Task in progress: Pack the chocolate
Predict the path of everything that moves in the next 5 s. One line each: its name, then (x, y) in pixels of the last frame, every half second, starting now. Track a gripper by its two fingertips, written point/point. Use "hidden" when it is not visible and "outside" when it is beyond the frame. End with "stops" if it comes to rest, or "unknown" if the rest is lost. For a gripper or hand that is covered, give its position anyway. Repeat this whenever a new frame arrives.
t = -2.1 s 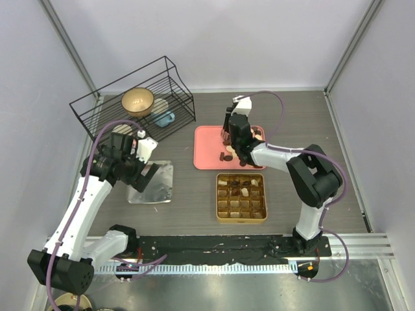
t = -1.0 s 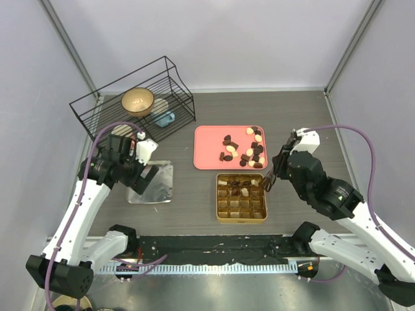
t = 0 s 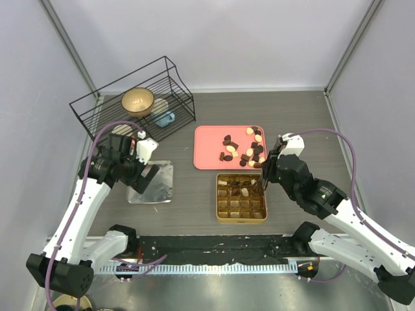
metal tongs: (269, 165) (269, 165) (265, 159) (246, 134) (239, 130) (231, 127) (225, 124) (226, 125) (228, 124) (244, 128) (254, 154)
rounded dark chocolate: (227, 138) (227, 138) (227, 138) (227, 138) (227, 138) (227, 138) (227, 138) (226, 138) (225, 138) (228, 148) (233, 178)
robot's right gripper: (263, 164)/(272, 164) (262, 164)/(272, 164) (264, 160)/(269, 160) (240, 127)/(244, 126) (228, 116)/(232, 116) (221, 117)/(235, 116) (222, 119)/(233, 118) (225, 119)/(231, 119) (225, 119)/(230, 118) (240, 113)/(245, 112) (247, 153)/(252, 152)

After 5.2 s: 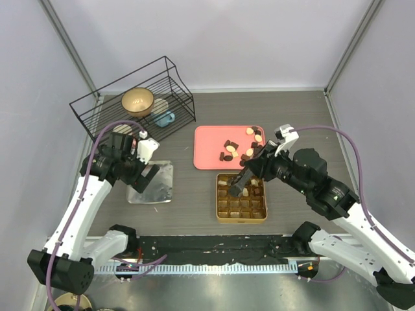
metal tongs: (255, 165) (250, 169) (245, 173) (245, 173) (245, 173) (245, 172) (247, 169) (234, 160) (215, 146) (205, 140) (202, 141)
rounded dark chocolate: (234, 192) (231, 196) (227, 200) (227, 200) (227, 200) (225, 209) stops
robot's left gripper: (127, 170)/(146, 185) (128, 170)/(147, 185) (128, 170)/(147, 185) (128, 170)/(147, 185) (127, 170)/(146, 185) (127, 169)/(146, 184) (126, 169)/(146, 184) (139, 161)/(157, 177) (166, 162)/(178, 183) (171, 158)/(182, 180) (165, 151)/(177, 173)
robot's right gripper: (246, 162)/(250, 160) (239, 169)/(243, 167) (234, 171)/(238, 169) (235, 170)/(239, 168) (234, 171)/(239, 168) (233, 172)/(239, 168) (236, 169)/(239, 167) (228, 156)/(232, 155) (208, 137)/(212, 137) (198, 130)/(201, 132) (194, 137)/(197, 139)

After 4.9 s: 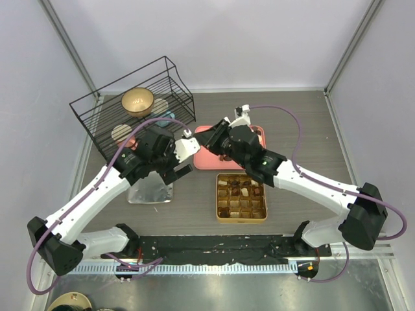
metal tongs: (202, 141) (202, 143) (202, 144) (202, 142) (202, 140) (211, 138) (230, 138) (240, 126) (233, 121) (229, 121) (228, 124)
robot's left gripper: (165, 151)/(177, 173) (168, 153)/(178, 174) (170, 162)/(175, 173) (171, 161)/(176, 172) (170, 163)/(175, 174) (170, 153)/(181, 176) (154, 140)/(171, 157) (148, 148)/(165, 161) (146, 148)/(164, 159) stops
robot's right gripper: (195, 136)/(197, 138) (195, 142)/(197, 143) (196, 143)/(199, 144) (190, 144)/(195, 145) (187, 143)/(190, 144) (191, 152)/(194, 151) (223, 134)/(227, 133) (238, 124)/(242, 123) (230, 113)/(234, 113) (223, 116)/(232, 115) (223, 117)/(232, 115)

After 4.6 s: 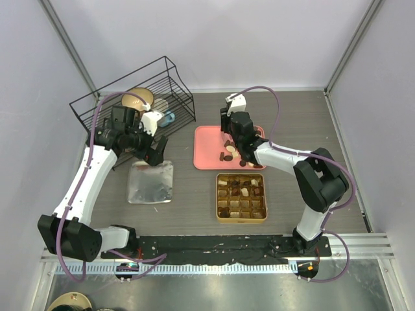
metal tongs: (228, 122) (228, 124) (228, 126) (229, 124) (231, 141) (232, 161) (232, 167) (235, 157) (237, 147) (236, 137) (236, 126)
oblong dark chocolate: (227, 143) (227, 143) (227, 145) (225, 146) (222, 163) (222, 184) (224, 196) (223, 200) (223, 204) stops
robot's right gripper: (223, 117)/(232, 115) (223, 118)/(232, 116) (224, 121)/(230, 120) (226, 117)/(231, 116) (218, 135)/(223, 134) (220, 166)/(224, 164) (221, 170)/(225, 168) (222, 169)/(229, 166) (230, 146)/(234, 145) (234, 119)/(240, 118) (232, 122)/(242, 120)

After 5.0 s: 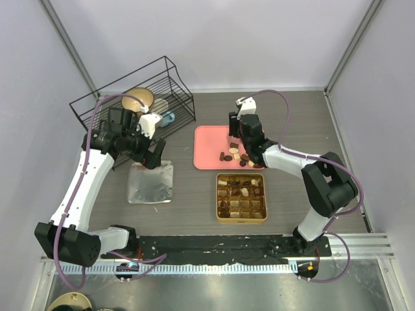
metal tongs: (236, 125) (238, 125) (241, 125) (241, 123) (244, 126) (247, 128) (245, 134) (244, 154) (243, 171) (243, 171) (241, 150)
rectangular brown chocolate: (234, 145) (238, 146) (242, 148) (242, 148) (243, 148) (244, 148) (234, 152) (231, 173) (235, 197) (234, 201) (234, 203)
robot's right gripper: (232, 122)/(243, 120) (233, 123)/(242, 122) (237, 122)/(241, 122) (237, 120)/(248, 118) (241, 127)/(252, 125) (244, 126)/(249, 126) (242, 120)/(249, 119) (231, 163)/(237, 160) (233, 176)/(240, 173) (231, 176)/(242, 171) (229, 149)/(238, 147)

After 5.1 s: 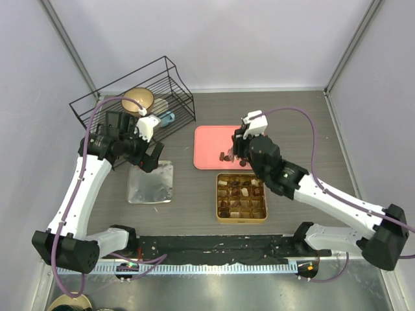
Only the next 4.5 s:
metal tongs: (239, 139) (235, 128) (233, 127) (236, 128) (243, 127) (259, 140) (258, 156) (256, 166) (249, 158) (228, 136)
oval white chocolate: (233, 150) (233, 150) (234, 150) (236, 149) (240, 149) (248, 170) (248, 190) (246, 201) stops
robot's right gripper: (233, 136)/(241, 134) (230, 125)/(241, 123) (229, 126)/(239, 123) (232, 127)/(239, 125) (239, 119)/(244, 119) (251, 143)/(256, 142) (246, 172)/(251, 171) (246, 171)/(254, 169) (242, 158)/(247, 156) (222, 133)/(230, 131)

